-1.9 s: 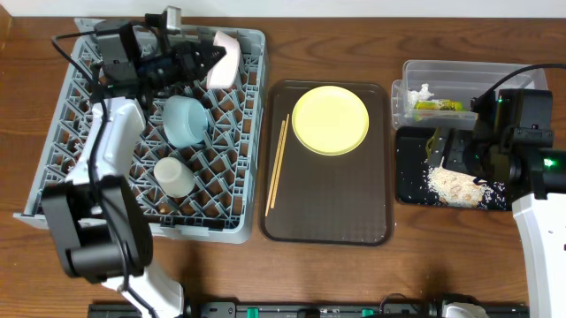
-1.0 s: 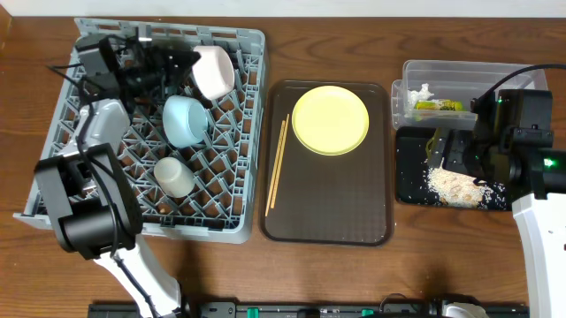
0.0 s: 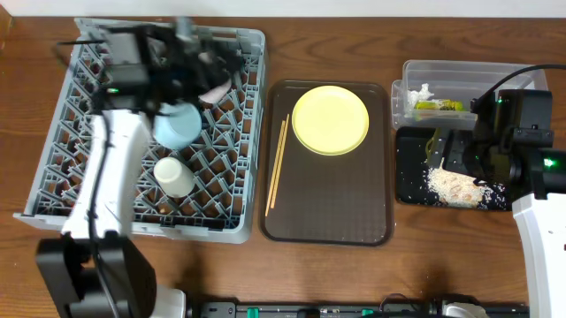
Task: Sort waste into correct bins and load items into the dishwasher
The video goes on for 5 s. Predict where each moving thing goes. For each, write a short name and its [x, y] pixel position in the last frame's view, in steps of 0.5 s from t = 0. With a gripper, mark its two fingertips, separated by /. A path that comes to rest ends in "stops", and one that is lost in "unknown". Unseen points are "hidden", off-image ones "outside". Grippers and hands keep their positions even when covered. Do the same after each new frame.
wooden chopstick: [280, 161] [280, 161] [280, 161] [282, 161] [293, 164] [285, 158] [254, 129] [246, 125] stops
yellow plate: [330, 120] [330, 120] [330, 120] [330, 120] [343, 121] [348, 121] stops
robot's left gripper: [218, 74]/[243, 62] [270, 134]/[311, 147] [280, 161]/[311, 172] [279, 167]/[308, 178] [291, 174]/[294, 175] [289, 158]/[290, 158] [243, 130]/[244, 131] [231, 138]/[248, 142] [267, 134]/[285, 141] [273, 157]/[291, 163] [272, 159]/[290, 164]

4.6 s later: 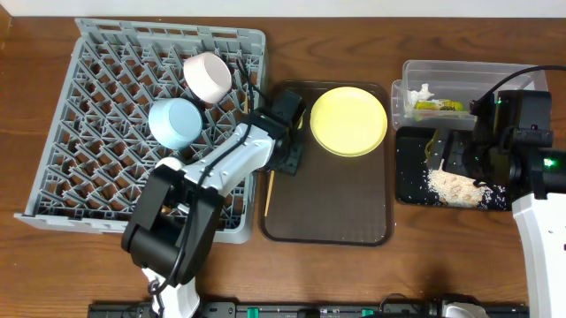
wooden chopstick: [273, 169] [274, 169] [276, 169] [277, 170] [284, 170] [294, 168] [287, 168] [252, 125] [248, 137] [249, 143] [249, 143]
robot's left gripper: [273, 158]/[291, 164] [272, 159]/[289, 165] [272, 163]/[289, 171] [274, 165]/[289, 171] [282, 171]/[294, 174] [292, 175]/[295, 176] [285, 174]/[286, 174] [249, 136]/[250, 137] [234, 137]/[246, 140] [264, 104]/[289, 112] [338, 140]/[354, 156]

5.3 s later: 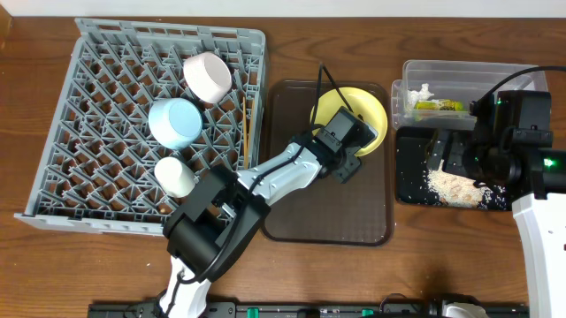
yellow plate: [348, 121] [322, 134] [307, 128] [282, 100] [242, 92] [247, 99] [248, 109] stops
robot's left gripper: [341, 147]/[356, 164] [334, 169]/[337, 172] [340, 155]/[341, 156] [286, 93]/[287, 93] [244, 69]/[245, 69] [254, 76]/[254, 76] [238, 82]/[255, 79] [195, 126]/[222, 124] [186, 164]/[222, 165] [173, 192]/[218, 199] [172, 192]/[218, 199]
robot's right gripper: [428, 149]/[473, 161] [428, 150]/[473, 161] [428, 150]/[473, 162] [428, 150]/[473, 162] [428, 150]/[473, 162] [428, 150]/[473, 162] [427, 149]/[474, 161] [408, 121]/[454, 117] [419, 155]/[467, 159] [431, 192]/[484, 196] [429, 204]/[481, 208]

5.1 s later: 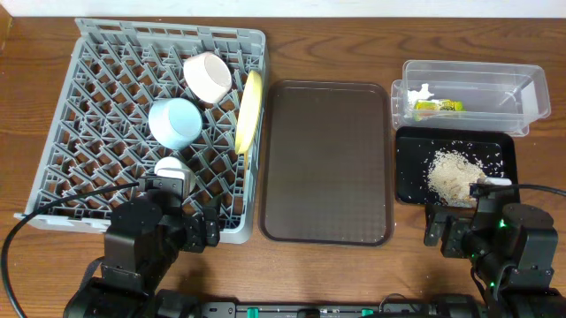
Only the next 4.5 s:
robot's left gripper: [172, 192]/[218, 199] [172, 192]/[218, 199] [172, 192]/[218, 199] [172, 192]/[218, 199] [172, 192]/[218, 199] [165, 188]/[211, 191] [168, 181]/[210, 182] stops
robot's right gripper: [429, 206]/[480, 210] [421, 187]/[473, 184] [413, 178]/[466, 172] [409, 183]/[459, 178] stops

